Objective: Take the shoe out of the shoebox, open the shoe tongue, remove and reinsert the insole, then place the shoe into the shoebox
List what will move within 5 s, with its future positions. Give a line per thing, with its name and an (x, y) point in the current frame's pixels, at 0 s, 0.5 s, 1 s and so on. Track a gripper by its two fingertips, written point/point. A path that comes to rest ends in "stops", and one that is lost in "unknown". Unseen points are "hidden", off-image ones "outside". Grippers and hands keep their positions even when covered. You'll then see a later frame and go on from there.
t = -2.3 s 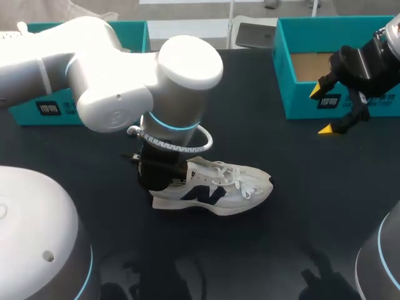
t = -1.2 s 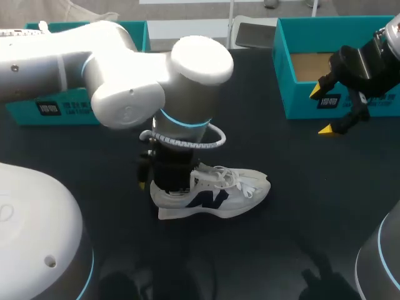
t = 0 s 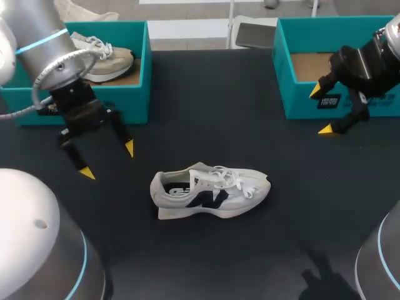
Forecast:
robot's left gripper: (129, 160)/(96, 180) (107, 156)/(83, 183) (95, 156)/(77, 188) (93, 163)/(85, 195) (93, 179)/(88, 208) (98, 183)/(95, 213) (98, 184)/(95, 214) (122, 188)/(121, 218) (141, 189)/(142, 219) (140, 188)/(142, 217) (151, 184)/(155, 212)

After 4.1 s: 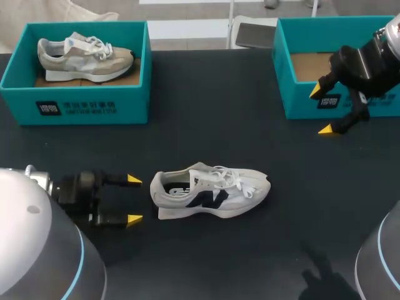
robot's left gripper: (141, 188)/(142, 219) (142, 188)/(144, 217) (153, 185)/(157, 213) (164, 183)/(168, 211) (171, 186)/(174, 213) stops
robot's right gripper: (321, 136)/(313, 104) (321, 136)/(313, 104) (321, 136)/(313, 104) (321, 136)/(313, 104) (321, 136)/(313, 104) (321, 136)/(313, 104) (302, 126)/(304, 96) (276, 126)/(296, 103) (262, 134)/(292, 116) (218, 163)/(250, 148) (198, 179)/(229, 164)

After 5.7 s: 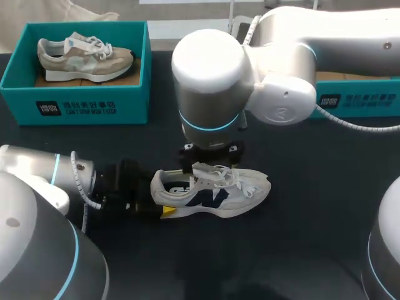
robot's right gripper: (193, 176)/(228, 169) (187, 183)/(221, 177) (195, 188)/(227, 180) (208, 178)/(231, 169) (215, 178)/(216, 177) (237, 166)/(238, 165) (257, 164)/(257, 163) (258, 175)/(262, 171) (238, 160)/(262, 141) (204, 151)/(223, 125) (202, 156)/(204, 151)

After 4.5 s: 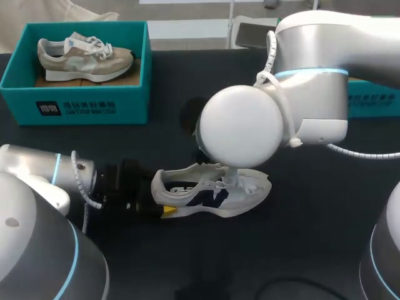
black insole with white logo: (209, 192) (209, 192) (209, 192) (209, 192) (209, 192) (209, 192) (209, 193) (201, 186) (192, 176) stops
robot's right gripper: (204, 151)/(223, 125) (202, 156)/(204, 151) (201, 152)/(201, 152) (193, 176)/(193, 176) (197, 186)/(197, 186) (197, 193)/(197, 186) (198, 195)/(198, 195) (206, 173)/(206, 173) (183, 162)/(183, 162) (180, 165)/(182, 151) (179, 166)/(182, 147)

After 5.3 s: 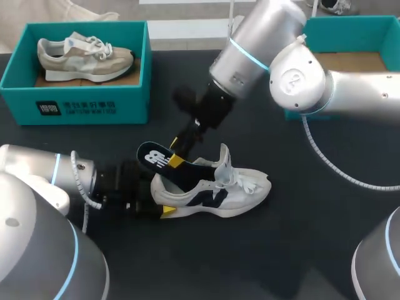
black insole with white logo: (190, 174) (189, 174) (185, 166) (179, 152) (169, 135) (164, 116) (174, 107) (184, 103) (206, 101) (218, 108) (218, 123)
robot's right gripper: (172, 168)/(173, 154) (167, 176)/(167, 171) (158, 161)/(158, 160) (154, 148)/(154, 148) (141, 127)/(141, 126) (139, 97)/(139, 96) (157, 88)/(157, 87) (164, 79)/(164, 79) (189, 69)/(189, 70) (198, 77)/(198, 78) (195, 93)/(196, 94)

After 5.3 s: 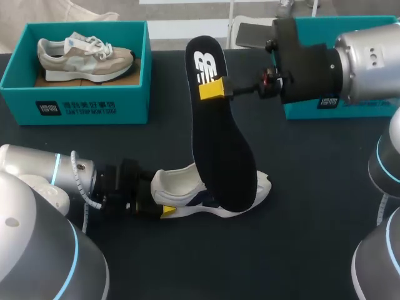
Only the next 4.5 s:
robot's left gripper: (173, 187)/(175, 211) (173, 187)/(175, 212) (166, 185)/(168, 211) (159, 181)/(160, 206) (157, 174)/(161, 200) (157, 168)/(163, 194) (165, 165)/(168, 194) (172, 164)/(175, 193) (174, 157)/(180, 186) (191, 162)/(197, 187)

